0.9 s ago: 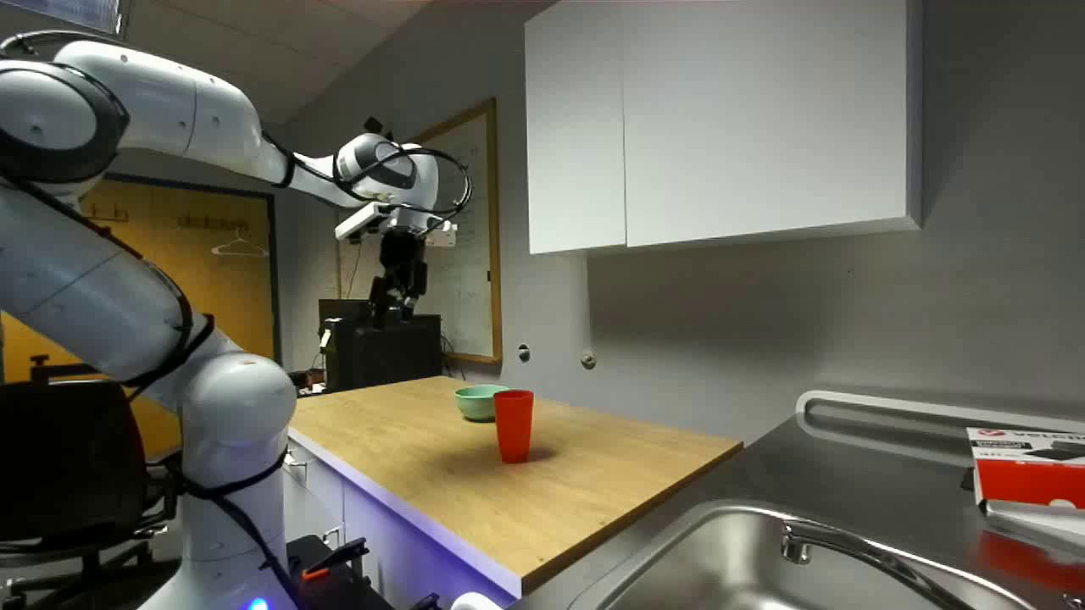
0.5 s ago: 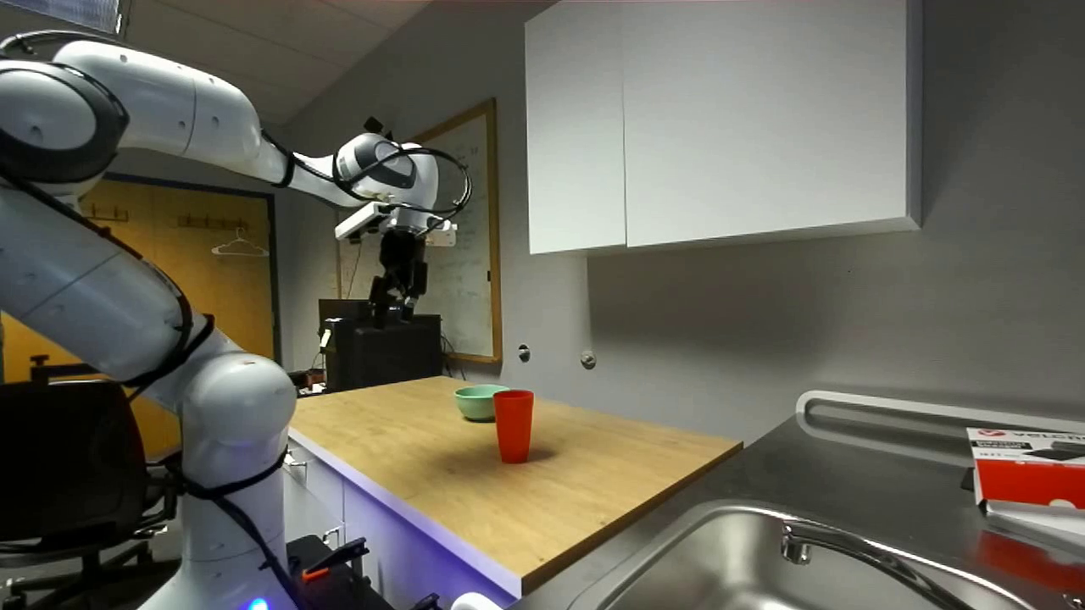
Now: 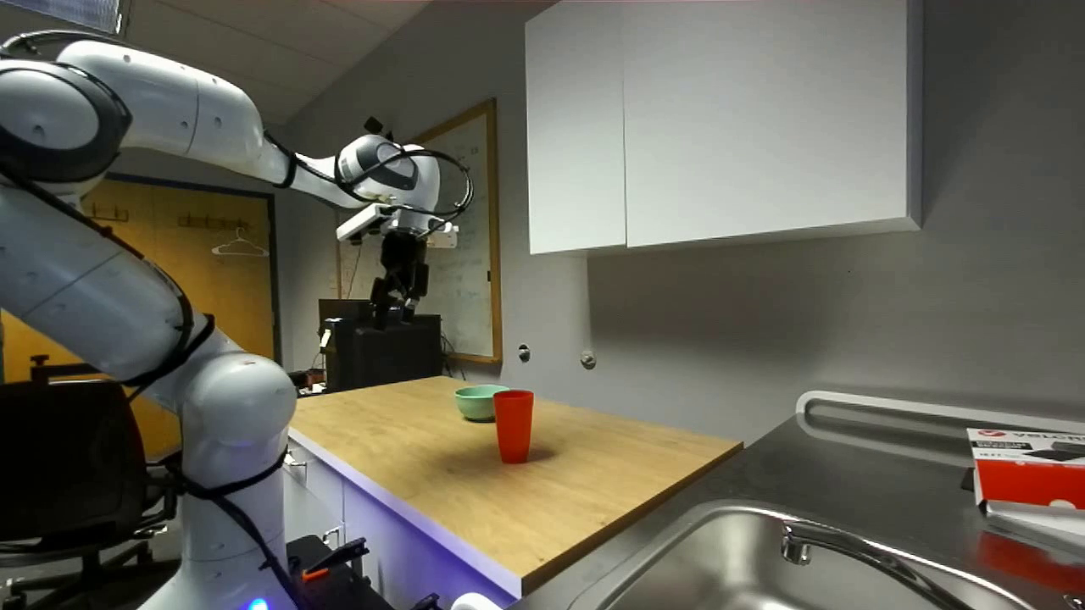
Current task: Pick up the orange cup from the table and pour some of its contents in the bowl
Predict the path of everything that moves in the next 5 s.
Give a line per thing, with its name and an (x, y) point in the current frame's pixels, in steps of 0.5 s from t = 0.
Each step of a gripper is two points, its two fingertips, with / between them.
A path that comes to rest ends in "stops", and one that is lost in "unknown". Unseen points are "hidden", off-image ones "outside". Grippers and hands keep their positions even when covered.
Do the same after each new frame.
orange cup: (514, 425) (514, 425) (514, 425) (514, 425) (513, 425) (511, 428) (507, 426) (492, 403) (466, 366) (476, 365) (478, 361)
gripper: (406, 321)/(381, 329) (438, 344)/(413, 348) (477, 380)/(460, 376) (501, 395)/(492, 384) (510, 411)/(508, 399) (511, 422)/(511, 417) (513, 414)/(512, 414) (492, 387)/(492, 387) (468, 348)/(468, 349) (477, 344)/(477, 345) (474, 340)/(473, 341)

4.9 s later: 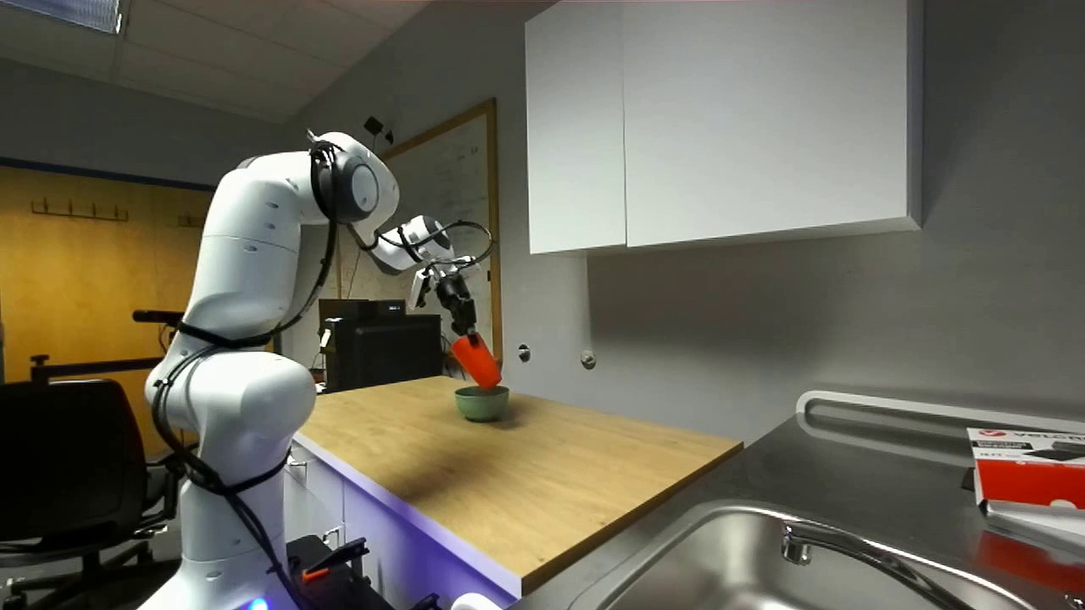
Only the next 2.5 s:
orange cup: (476, 361) (484, 360) (498, 354) (509, 348) stops
gripper: (475, 341)/(475, 342) (473, 336)/(473, 337) (491, 337)/(491, 338) (498, 331)/(498, 332) (495, 328)/(496, 329) (489, 327)/(490, 328)

